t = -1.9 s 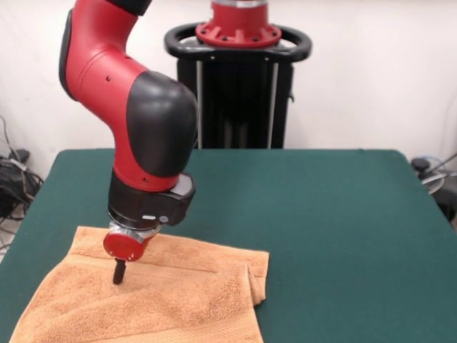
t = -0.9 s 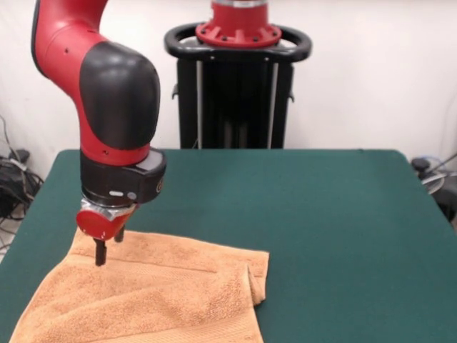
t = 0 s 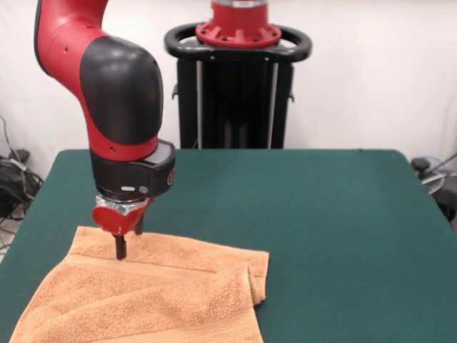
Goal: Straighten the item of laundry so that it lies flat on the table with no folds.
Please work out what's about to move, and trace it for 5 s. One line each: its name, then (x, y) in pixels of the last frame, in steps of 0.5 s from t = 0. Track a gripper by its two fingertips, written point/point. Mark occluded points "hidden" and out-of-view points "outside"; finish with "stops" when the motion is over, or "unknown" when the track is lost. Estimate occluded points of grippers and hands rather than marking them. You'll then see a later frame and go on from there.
gripper: (122, 251)/(132, 234) (135, 266)/(146, 249) (136, 280)/(147, 263) (136, 280)/(147, 263) (139, 278)/(150, 261) (181, 254)/(188, 235) (202, 243)/(208, 223) (197, 240)/(203, 221) (179, 251)/(185, 232) (145, 265)/(152, 246) (139, 269)/(146, 251)

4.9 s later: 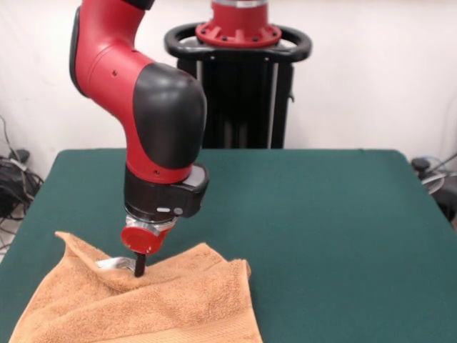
orange towel: (142, 303) (142, 304) (142, 302) (142, 300) (142, 300) (142, 301) (142, 301) (142, 301) (142, 300) (140, 298) (137, 293)
gripper: (139, 269)/(146, 251) (137, 270)/(145, 252) (137, 263)/(140, 255) (133, 255)/(133, 255) (133, 255)/(133, 255) (127, 257)/(131, 249) (122, 260)/(130, 243) (122, 260)/(130, 243) (112, 251)/(121, 233) (105, 241)/(113, 223) (103, 226)/(103, 226)

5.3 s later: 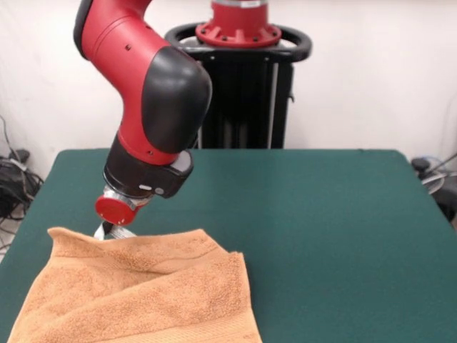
orange towel: (137, 293) (137, 292) (136, 289) (135, 282) (137, 277) (139, 275) (145, 265) (152, 244) (152, 225) (152, 232) (152, 232)
gripper: (104, 226)/(104, 226) (104, 225)/(104, 225) (117, 213)/(117, 213) (138, 195)/(138, 195) (142, 187)/(142, 187) (145, 185)/(145, 185) (154, 168)/(154, 168) (160, 132)/(160, 132) (151, 129)/(151, 129) (148, 140)/(157, 128) (153, 139)/(161, 127)

